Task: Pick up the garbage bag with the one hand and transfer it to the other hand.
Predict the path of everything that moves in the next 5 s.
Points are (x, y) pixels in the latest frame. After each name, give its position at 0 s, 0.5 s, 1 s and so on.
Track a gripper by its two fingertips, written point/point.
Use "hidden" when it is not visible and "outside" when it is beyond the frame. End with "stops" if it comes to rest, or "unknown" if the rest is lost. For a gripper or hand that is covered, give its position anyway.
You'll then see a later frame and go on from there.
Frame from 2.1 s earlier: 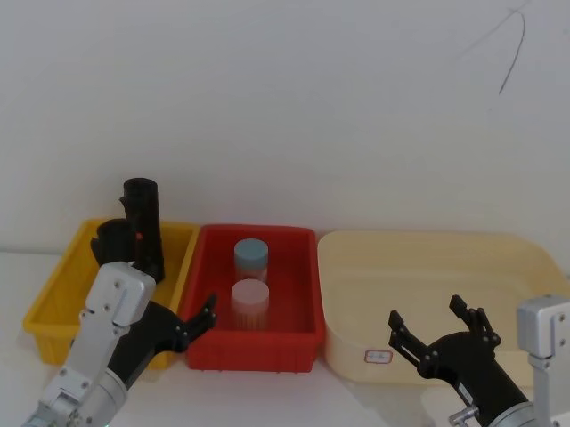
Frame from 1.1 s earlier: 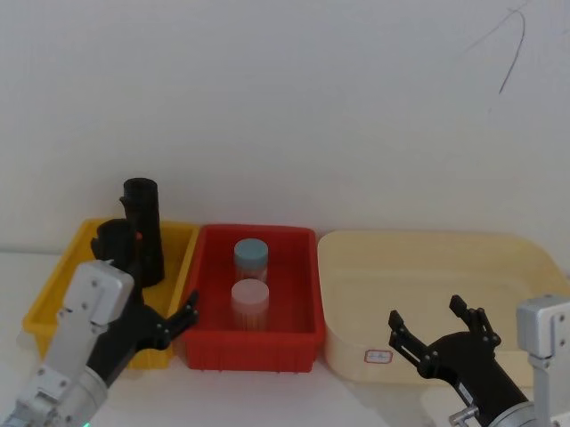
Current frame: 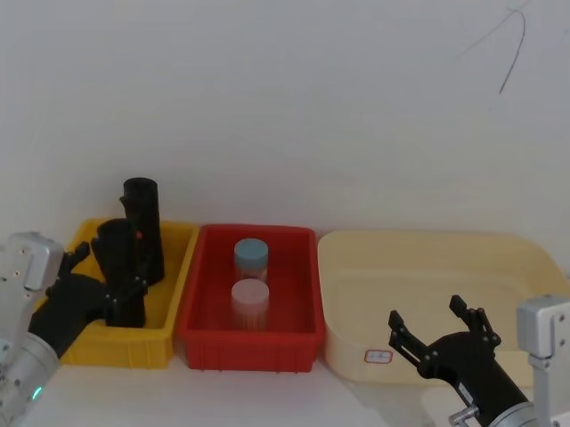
black garbage bag roll: (121, 273) (121, 273) (121, 273) (123, 270) (131, 256) (167, 209) (231, 218) (295, 226) (323, 243) (342, 263) (346, 268)
robot's left gripper: (92, 245)/(148, 268) (93, 237)/(148, 257) (101, 229)/(153, 248) (118, 225)/(152, 238) (136, 198)/(158, 208) (176, 152)/(197, 165) (235, 140)/(254, 157) (311, 161)/(328, 180) (352, 191)/(368, 210) (358, 202)/(374, 220) (361, 206)/(377, 223)
robot's right gripper: (390, 315)/(448, 299) (390, 315)/(448, 299) (390, 315)/(448, 299) (390, 315)/(448, 299) (390, 315)/(448, 299) (390, 315)/(448, 299) (390, 315)/(448, 299) (390, 315)/(448, 299) (389, 316)/(447, 299) (381, 315)/(438, 295) (368, 327)/(422, 300)

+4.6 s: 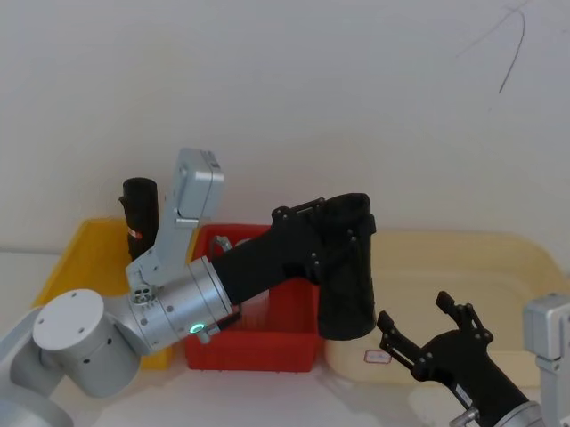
black garbage bag roll: (346, 267) (346, 269) (344, 270) (337, 270) (333, 270) (331, 270) (333, 268) (337, 264) (346, 272) (368, 286) (387, 289)
robot's left gripper: (359, 203)/(375, 221) (362, 206)/(377, 224) (358, 207)/(373, 224) (349, 207)/(365, 224) (345, 207)/(360, 224) (343, 207)/(359, 224) (343, 207)/(359, 223) (343, 206)/(358, 223) (338, 200)/(366, 229) (331, 194)/(372, 238) (331, 194)/(372, 238)
robot's right gripper: (379, 316)/(435, 295) (365, 329)/(419, 301) (346, 337)/(396, 302) (336, 329)/(386, 294) (321, 321)/(371, 286) (305, 316)/(354, 282) (300, 299)/(348, 270) (307, 283)/(338, 266) (311, 274)/(342, 258) (343, 261)/(374, 249) (385, 243)/(416, 237)

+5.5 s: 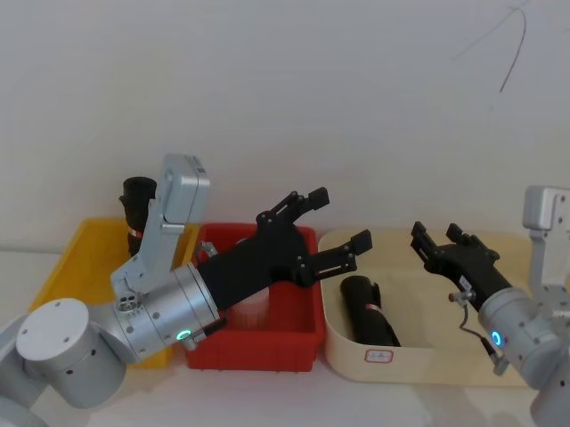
toothpick jar with pink lid: (250, 307) (250, 307) (250, 307) (250, 307) (250, 307) (250, 307) (250, 307) (250, 307) (251, 300) (253, 290) (258, 267)
robot's left gripper: (331, 194)/(372, 238) (329, 194)/(370, 238) (281, 181)/(325, 222) (199, 168)/(249, 203) (143, 161)/(196, 191) (125, 158)/(179, 188) (119, 158)/(174, 187) stops
robot's right gripper: (415, 226)/(446, 226) (412, 224)/(443, 224) (365, 244)/(398, 238) (309, 265)/(357, 249) (259, 275)/(306, 250) (232, 287)/(277, 258) (223, 300)/(266, 269) (222, 298)/(264, 267) (222, 303)/(261, 271) (229, 298)/(256, 276) (231, 256)/(259, 235)

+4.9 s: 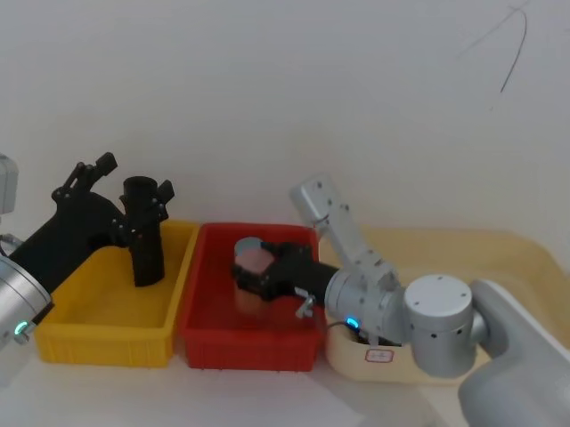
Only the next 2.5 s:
toothpick jar with pink lid: (254, 281) (287, 219) (358, 208) (407, 255) (409, 311) (409, 311)
robot's right gripper: (230, 267)/(257, 245) (262, 196)/(293, 177) (346, 190)/(379, 175) (393, 234)/(427, 221) (399, 250)/(448, 232) (374, 245)/(423, 226)

